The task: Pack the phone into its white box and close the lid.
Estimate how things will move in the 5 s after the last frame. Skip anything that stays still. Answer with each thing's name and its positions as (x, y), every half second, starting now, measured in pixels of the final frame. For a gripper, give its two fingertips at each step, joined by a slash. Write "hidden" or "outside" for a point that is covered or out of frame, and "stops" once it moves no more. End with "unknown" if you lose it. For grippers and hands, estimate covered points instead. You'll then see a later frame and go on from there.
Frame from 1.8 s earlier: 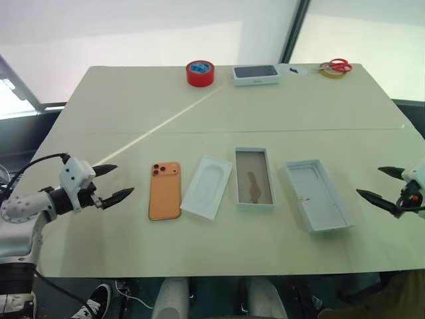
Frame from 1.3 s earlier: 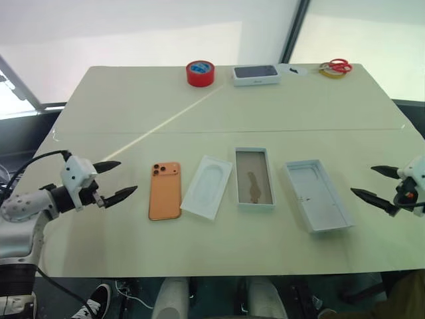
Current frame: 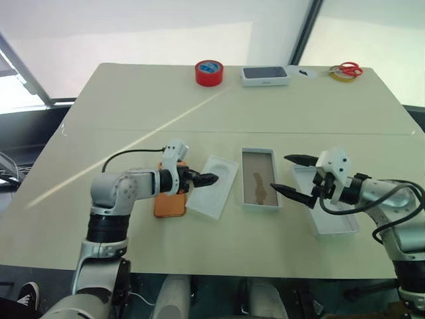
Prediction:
white insert tray: (212, 187) (214, 188) (215, 188) (216, 179) (207, 161) (218, 142) (226, 146) (230, 162) (231, 167) (227, 172) (226, 176)
white box base with brown interior: (260, 179) (261, 179) (262, 179) (262, 179) (265, 178) (241, 172) (231, 169) (231, 169) (230, 169) (227, 175) (226, 179)
left gripper: (218, 177)/(215, 180) (215, 180)/(211, 183) (209, 182)/(207, 185) (208, 173)/(206, 175) (197, 158)/(195, 159) (207, 142)/(205, 144) (214, 146)/(212, 149) (223, 154)/(221, 157) (201, 155)/(208, 164) (183, 161)/(195, 176) (181, 163)/(194, 179)
right gripper: (284, 157)/(270, 184) (284, 155)/(270, 182) (283, 153)/(268, 181) (264, 178)/(256, 209) (261, 203)/(259, 207) (242, 187)/(240, 198) (263, 173)/(258, 187) (283, 160)/(276, 176) (252, 151)/(250, 158) (224, 169)/(225, 171) (217, 178)/(217, 180)

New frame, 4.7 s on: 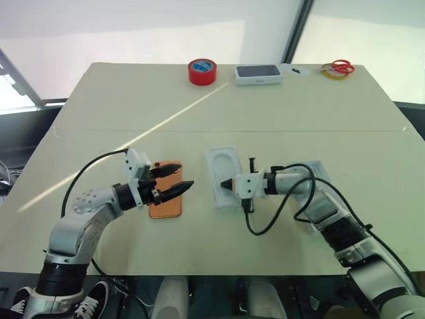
white insert tray: (226, 176) (226, 176) (228, 180) (229, 184) (233, 183) (239, 177) stops
white box base with brown interior: (226, 179) (226, 179) (228, 182) (229, 187) (233, 186) (239, 180) stops
left gripper: (182, 165)/(195, 181) (181, 162)/(194, 177) (181, 162)/(194, 177) (181, 162)/(194, 177) (179, 161)/(192, 176) (168, 160)/(181, 169) (152, 169)/(159, 171) (152, 182)/(150, 186) (164, 181)/(158, 187) (176, 179)/(170, 185) (181, 182)/(176, 186)
right gripper: (220, 183)/(220, 185) (214, 175)/(214, 177) (220, 175)/(221, 177) (220, 167)/(221, 169) (225, 163)/(226, 165) (225, 157)/(226, 159) (198, 166)/(199, 168) (180, 181)/(180, 183) (184, 182)/(184, 184) stops

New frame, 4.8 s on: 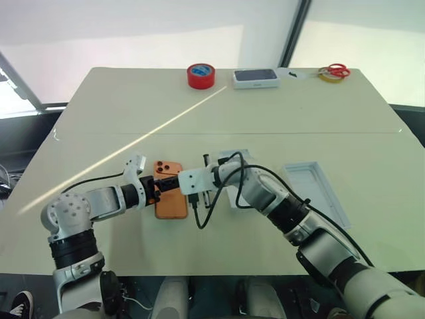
orange phone: (170, 189) (167, 192) (169, 188) (170, 182) (170, 177) (170, 177) (173, 176) (190, 173) (206, 171) (215, 170) (210, 171)
white insert tray: (240, 177) (236, 177) (236, 177) (238, 176) (240, 176) (241, 177) (235, 174) (226, 173) (217, 172) stops
white box base with brown interior: (240, 180) (236, 179) (236, 179) (238, 179) (240, 179) (241, 179) (235, 177) (226, 176) (217, 176) stops
left gripper: (186, 178)/(180, 184) (174, 187)/(170, 190) (175, 186)/(173, 189) (176, 179)/(174, 182) (176, 175)/(174, 177) (176, 174)/(174, 176) (179, 173)/(177, 176) (195, 170)/(193, 173) (211, 168)/(209, 171) (225, 162)/(218, 168) (211, 162)/(205, 167)
right gripper: (185, 183)/(185, 185) (183, 185)/(183, 187) (185, 184)/(185, 186) (217, 199)/(222, 214) (240, 204)/(246, 226) (244, 200)/(247, 215) (240, 198)/(239, 204) (246, 183)/(244, 199) (252, 168)/(249, 194) stops

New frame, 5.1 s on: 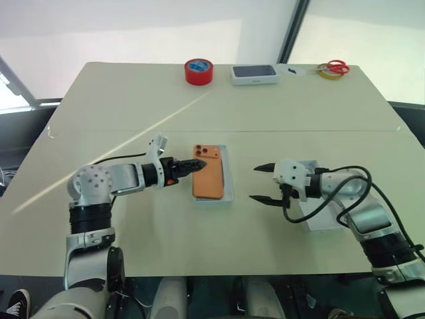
orange phone: (208, 171) (209, 171) (210, 171) (227, 173) (246, 175) (256, 177) stops
white insert tray: (214, 173) (215, 173) (216, 173) (229, 173) (247, 175) (256, 177) stops
white box base with brown interior: (214, 176) (215, 176) (216, 176) (229, 176) (247, 178) (257, 179) (256, 179) (256, 178) (257, 178) (255, 178) (254, 177)
white box lid with phone picture: (315, 195) (316, 196) (317, 196) (317, 196) (322, 199) (323, 199) (328, 197) (339, 196) stops
left gripper: (207, 163)/(201, 167) (192, 160)/(186, 166) (194, 172)/(193, 175) (210, 177)/(209, 179) (228, 181)/(228, 183) (238, 183)/(237, 185) (220, 178)/(223, 185) (179, 167)/(191, 189) (174, 175)/(180, 205) (177, 180)/(181, 212) (179, 183)/(183, 217)
right gripper: (253, 169)/(248, 196) (247, 179)/(247, 185) (244, 181)/(244, 183) (248, 179)/(248, 181) (265, 183)/(266, 186) (277, 188)/(277, 190) (290, 179)/(285, 187) (313, 158)/(297, 183) (323, 193)/(303, 211) (312, 197)/(300, 204) (309, 197)/(304, 197)

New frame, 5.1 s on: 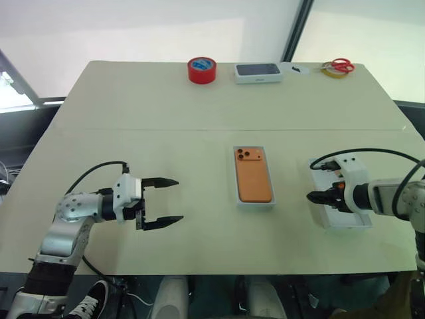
orange phone: (253, 175) (248, 174) (246, 173) (244, 173) (246, 174) (248, 174) (248, 174) (252, 175) (255, 175) (255, 175) hidden
white insert tray: (254, 175) (249, 174) (246, 173) (245, 173) (247, 174) (248, 174) (249, 174) hidden hidden hidden hidden
white box base with brown interior: (254, 177) (250, 177) (246, 177) (245, 177) (247, 177) (249, 177) (250, 177) (253, 177) stops
white box lid with phone picture: (339, 195) (333, 189) (258, 114) (212, 156) (213, 171) (235, 171) (244, 176) (250, 175) (256, 175) stops
left gripper: (179, 183)/(184, 217) (181, 185)/(184, 209) (191, 185)/(191, 187) (191, 174)/(191, 176) (201, 180)/(202, 182) (230, 181)/(230, 183) (220, 185)/(221, 187) (230, 183)/(230, 185) (235, 177)/(236, 179) (234, 171)/(235, 173) (233, 168)/(234, 170)
right gripper: (310, 197)/(306, 196) (311, 190)/(308, 189) (244, 122)/(241, 120) (213, 161)/(206, 156) (212, 171)/(205, 166) (240, 159)/(236, 155) (277, 154)/(274, 150) (272, 170)/(270, 172) (274, 165)/(273, 167) (266, 159)/(265, 161) (265, 163)/(264, 165)

